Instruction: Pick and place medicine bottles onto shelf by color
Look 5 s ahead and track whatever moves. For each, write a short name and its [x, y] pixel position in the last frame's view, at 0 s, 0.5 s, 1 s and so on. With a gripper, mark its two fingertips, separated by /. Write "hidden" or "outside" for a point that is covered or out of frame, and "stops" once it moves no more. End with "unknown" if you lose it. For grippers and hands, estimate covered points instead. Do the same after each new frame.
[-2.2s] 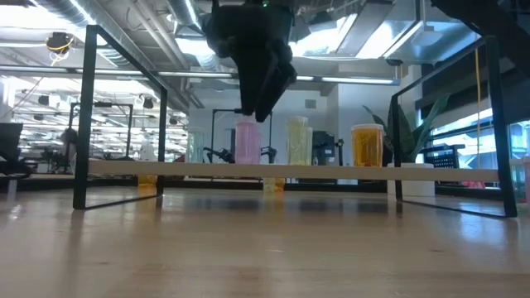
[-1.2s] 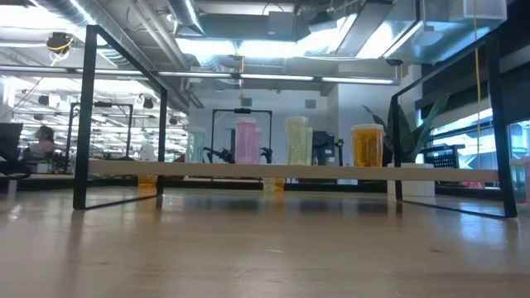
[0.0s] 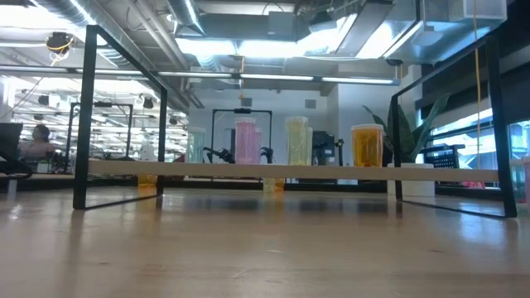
robot's right gripper: outside outside outside outside outside outside outside outside/[528, 143] outside outside outside

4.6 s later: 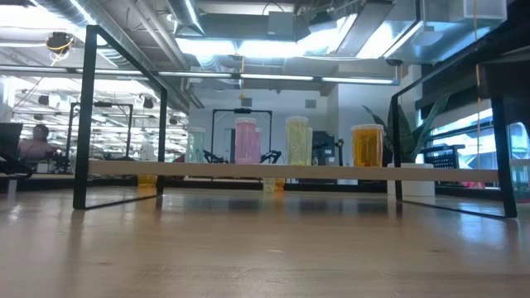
pink medicine bottle: hidden hidden hidden hidden hidden hidden [318, 28] [256, 84] [245, 118] [240, 129] [238, 132]
robot's right gripper: outside outside outside outside outside outside outside/[298, 9] [242, 86]/[250, 92] [235, 111]/[243, 115] [231, 124]/[239, 128] [229, 125]/[239, 130]

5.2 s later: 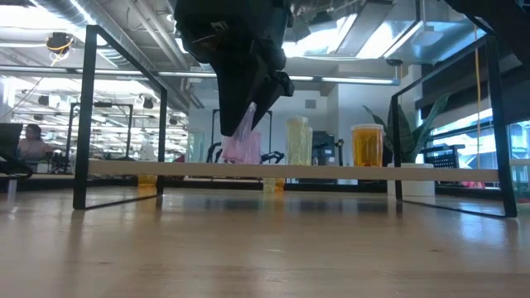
robot's right gripper: [228, 124]/[240, 130] [226, 123]/[241, 131] [223, 92]/[239, 104] [292, 31]/[300, 41] outside outside outside outside stops

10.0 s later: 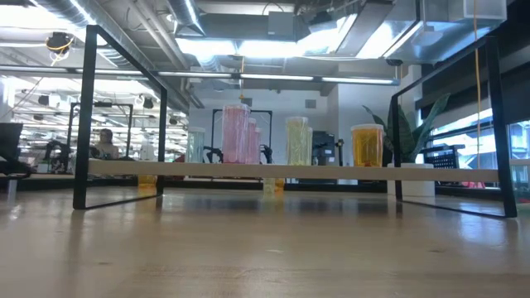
teal medicine bottle: hidden hidden [289, 75] [346, 132] [386, 176] [381, 184] [380, 186] [378, 186] stops
robot's right gripper: outside outside outside/[298, 26] [364, 111]/[376, 119] [388, 146]/[397, 150] [383, 146]/[390, 152] [355, 144]/[371, 155] [341, 120]/[357, 132] outside outside outside

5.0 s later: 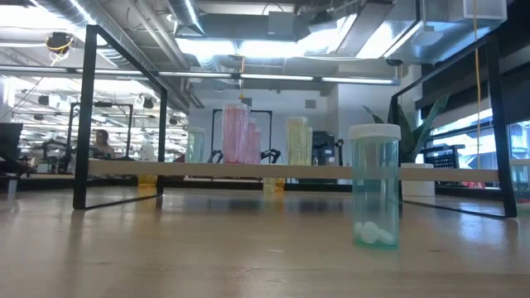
teal medicine bottle: [375, 186] [375, 186] [375, 186] [375, 186] [375, 186] [375, 186] [375, 186] [376, 186] [363, 163] [332, 104] hidden
robot's left gripper: outside [321, 6]/outside [325, 31]/outside [359, 68]/[367, 24] [368, 107]/[388, 79] [381, 150]/[409, 146] [389, 146]/[410, 143] [392, 146]/[404, 144] [394, 144]/[402, 143] [374, 90]/[381, 79] outside

